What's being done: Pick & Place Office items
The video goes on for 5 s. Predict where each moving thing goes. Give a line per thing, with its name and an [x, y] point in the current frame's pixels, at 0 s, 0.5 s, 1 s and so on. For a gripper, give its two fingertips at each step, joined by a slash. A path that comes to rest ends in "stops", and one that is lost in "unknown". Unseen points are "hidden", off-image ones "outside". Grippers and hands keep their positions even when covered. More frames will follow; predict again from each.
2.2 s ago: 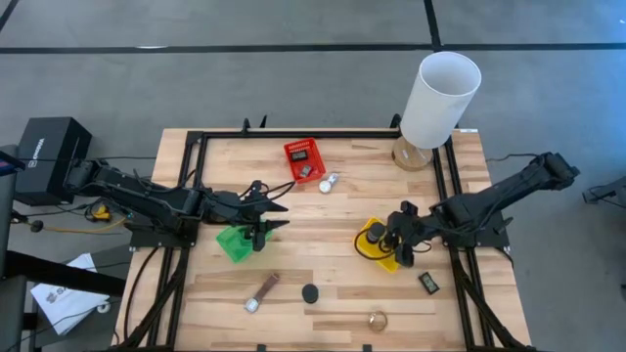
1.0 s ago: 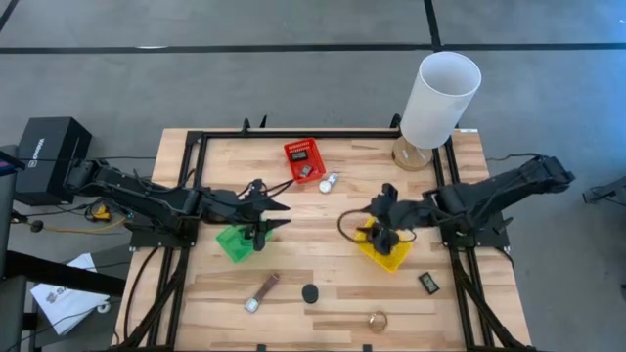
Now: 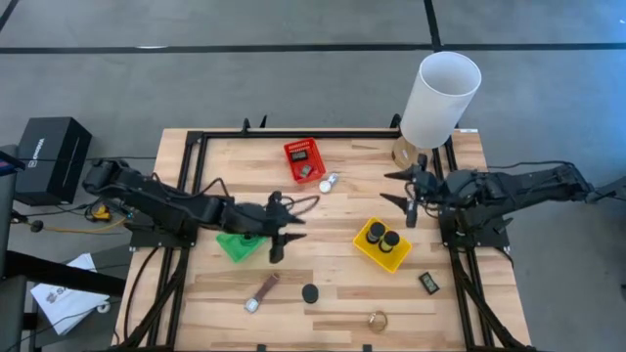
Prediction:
watch with brown strap: [261, 292] [261, 292] [261, 292] [261, 292] hidden [263, 234] [246, 232] [242, 233] stops
robot's left gripper: [307, 221]/[308, 232] [278, 275]/[276, 286] [276, 273]/[271, 290] [274, 276]/[272, 282] [276, 257]/[276, 258] [254, 216]/[254, 218] [235, 229]/[235, 231] [233, 228]/[234, 231] [239, 219]/[241, 230] [257, 215]/[259, 230] [271, 212]/[272, 230]
robot's right gripper: [380, 193]/[384, 176] [368, 158]/[376, 142] [359, 147]/[369, 131] [359, 152]/[368, 137] [357, 161]/[365, 145] [357, 163]/[365, 147] stops

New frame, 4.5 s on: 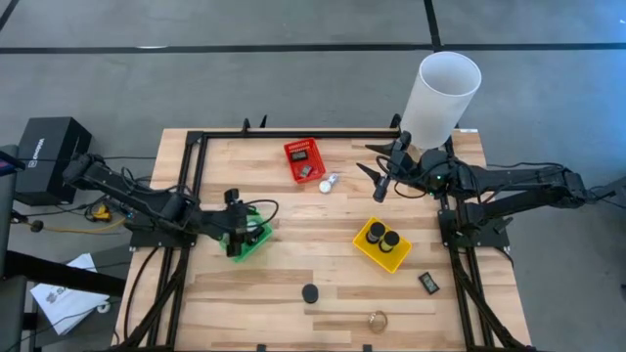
robot's left gripper: [257, 215]/[259, 230] [271, 212]/[272, 230] [272, 216]/[272, 232] stops
robot's right gripper: [357, 163]/[365, 147] [355, 163]/[363, 150] [345, 155]/[355, 144] [347, 153]/[356, 140] [359, 183]/[364, 167] [419, 238]/[430, 227] [429, 269]/[442, 261] [424, 280]/[437, 272] [426, 288]/[439, 280] [423, 289]/[436, 281] [422, 288]/[433, 281]

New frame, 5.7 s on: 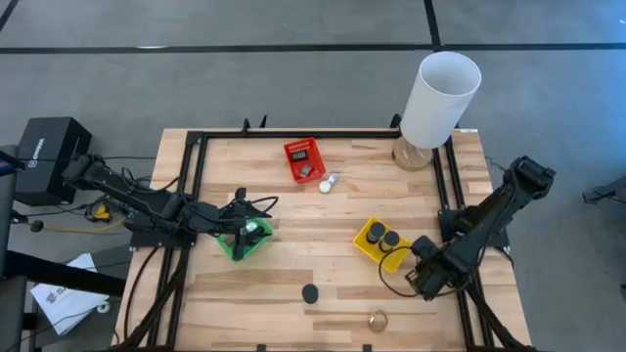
small black digital clock: hidden [410, 236] [406, 211] [386, 201] [362, 195] [338, 189] [333, 184] [331, 180] [330, 178] [329, 182] [325, 184]
robot's left gripper: [272, 217]/[272, 233] [272, 217]/[272, 233] [275, 215]/[275, 231] [282, 191]/[284, 209] [299, 187]/[302, 204] [310, 182]/[312, 195] [322, 182]/[325, 195] [325, 174]/[329, 191] [327, 173]/[331, 191] [328, 175]/[332, 191] [330, 180]/[332, 195]
robot's right gripper: [424, 270]/[432, 264] [407, 241]/[413, 235] [398, 217]/[403, 209] [399, 197]/[401, 189] [371, 178]/[372, 168] [336, 194]/[335, 184] [328, 180]/[328, 171] [328, 182]/[328, 172] [328, 184]/[328, 174] [327, 189]/[326, 179] [323, 190]/[322, 180]

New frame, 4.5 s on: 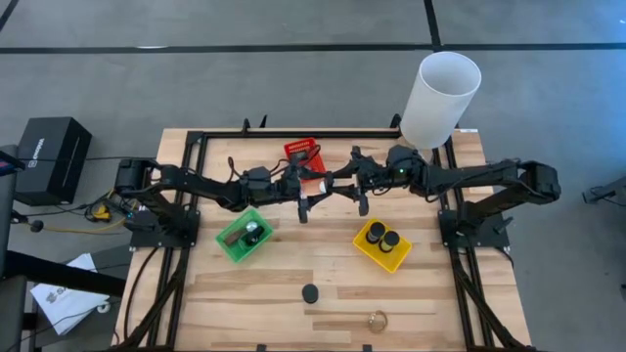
small black digital clock: [329, 182] [325, 184] [324, 184] [323, 184] [322, 185] [318, 180] [314, 174] [310, 169] stops
robot's left gripper: [328, 175]/[332, 191] [330, 180]/[332, 195] [329, 181]/[332, 196] [329, 181]/[331, 193] [329, 182]/[331, 192] [312, 156]/[317, 163] [306, 158]/[310, 164] [304, 156]/[310, 164] [314, 159]/[318, 167] [320, 168]/[322, 177] [320, 168]/[322, 177]
robot's right gripper: [327, 189]/[326, 179] [323, 190]/[322, 180] [320, 190]/[319, 180] [320, 189]/[319, 179] [321, 193]/[320, 179] [338, 186]/[340, 173] stops

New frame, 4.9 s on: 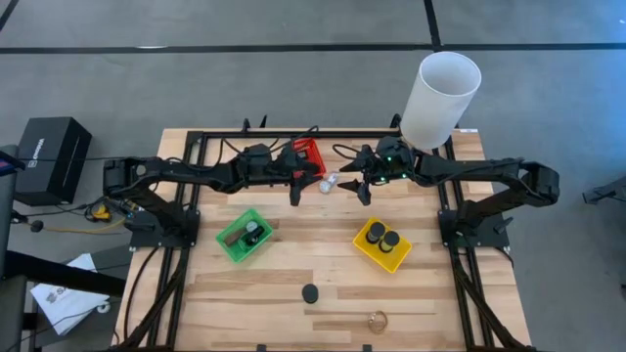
robot's left gripper: [320, 168]/[322, 177] [320, 169]/[322, 177] [320, 171]/[321, 179] [323, 184]/[323, 192] [323, 202]/[323, 212] [321, 209]/[320, 220] [321, 202]/[322, 212] [318, 185]/[321, 193] [314, 182]/[318, 193] [314, 180]/[320, 193] [304, 176]/[310, 189]

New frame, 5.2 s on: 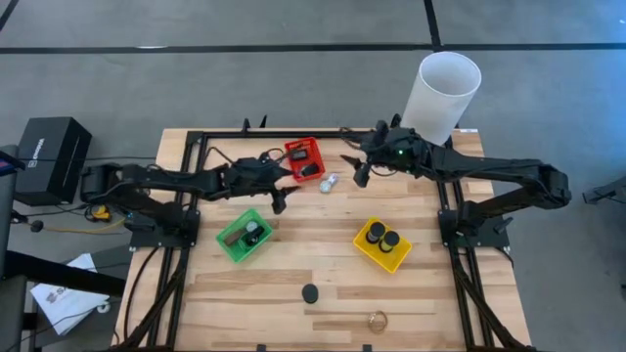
robot's right gripper: [341, 156]/[348, 141] [333, 174]/[338, 160] [335, 184]/[338, 171] [334, 180]/[336, 168] [332, 178]/[335, 168] [329, 175]/[330, 174] [328, 191]/[328, 191] [324, 198]/[324, 198] [327, 192]/[328, 185] [329, 192]/[332, 177] [326, 192]/[329, 177]

